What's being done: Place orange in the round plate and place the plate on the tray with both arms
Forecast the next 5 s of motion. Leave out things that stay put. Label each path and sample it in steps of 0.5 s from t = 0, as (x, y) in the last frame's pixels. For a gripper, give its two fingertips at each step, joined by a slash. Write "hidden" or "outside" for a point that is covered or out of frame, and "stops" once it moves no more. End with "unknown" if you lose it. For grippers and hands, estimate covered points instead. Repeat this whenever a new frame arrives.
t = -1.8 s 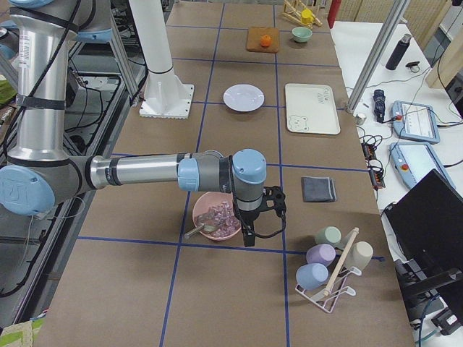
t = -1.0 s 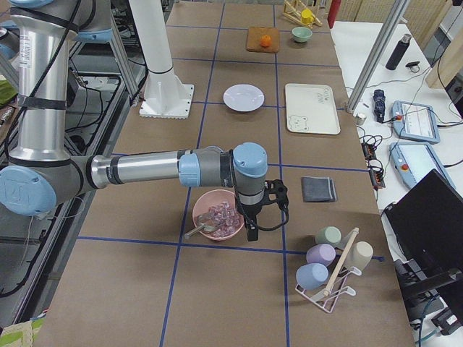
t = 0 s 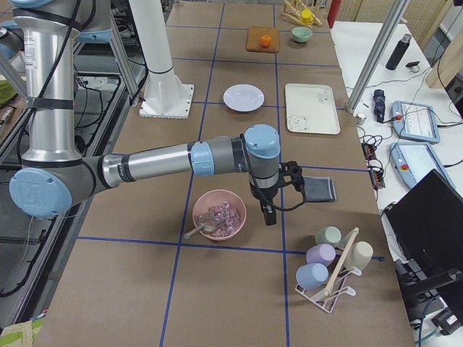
orange: (265, 41) (265, 41) (265, 41) (265, 41) (265, 41) (265, 41) (265, 41) (265, 41) (265, 40) (263, 43) (256, 60)
robot's left gripper: outside outside outside (271, 3)/(268, 8) (268, 21)/(266, 26) (265, 31)/(262, 37) (265, 38)/(262, 45) (268, 42)/(265, 49) (268, 44)/(266, 50) (269, 44)/(268, 49) (260, 64)/(260, 70)
robot's right gripper: (263, 197)/(270, 221) (271, 188)/(276, 212) (278, 180)/(282, 204) (279, 173)/(280, 197) (276, 162)/(275, 182) (269, 144)/(266, 162) (267, 142)/(265, 160) (267, 142)/(265, 160) (267, 142)/(265, 160) (267, 140)/(265, 159) (267, 130)/(265, 149)

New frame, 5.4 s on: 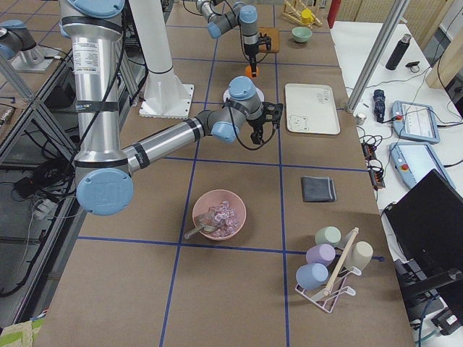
orange: (251, 72) hidden hidden hidden (242, 98) stops
robot's left gripper: (250, 78)/(250, 85) (243, 92)/(244, 100) (242, 97)/(243, 105) (254, 75)/(254, 84) (275, 40)/(270, 49) (283, 5)/(279, 14) outside outside stops
robot's right gripper: (267, 120)/(261, 139) (263, 111)/(256, 130) (257, 104)/(250, 122) (250, 100)/(244, 117) (240, 100)/(233, 116) (240, 96)/(231, 111) (234, 98)/(226, 112) (232, 98)/(225, 110) (233, 99)/(227, 107) (233, 102)/(230, 107) (235, 103)/(231, 109)

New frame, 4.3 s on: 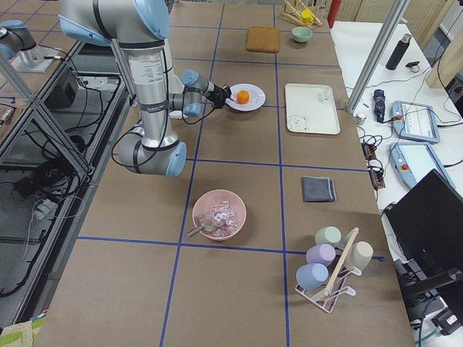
orange: (243, 97) (244, 97) (245, 96) (248, 93) (259, 82) (276, 81) (296, 88) (314, 94) (321, 99) (326, 103) (326, 104)
white round plate: (245, 98) (246, 97) (247, 97) (250, 93) (256, 81) (271, 79) (290, 85) (308, 91) (315, 96) (320, 101) (320, 102)
robot's right gripper: (233, 101)/(229, 106) (234, 103)/(230, 108) (236, 104)/(233, 108) (241, 101)/(239, 104) (248, 86)/(247, 87) (255, 71)/(254, 72) (272, 79)/(272, 80) (297, 92)/(297, 92) (307, 100)/(307, 101) (304, 93)/(301, 96) (297, 83)/(287, 96)

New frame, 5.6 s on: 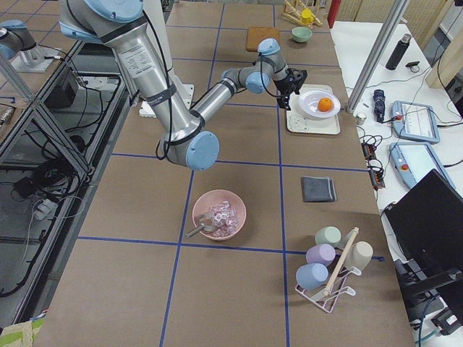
robot's right gripper: (298, 96)/(290, 110) (303, 132)/(302, 150) (298, 182)/(306, 203) (263, 226)/(269, 253) (241, 244)/(245, 272) (238, 248)/(240, 277) (240, 243)/(244, 271) (243, 238)/(248, 266) (243, 233)/(248, 260) (244, 230)/(249, 257) (244, 229)/(250, 257)

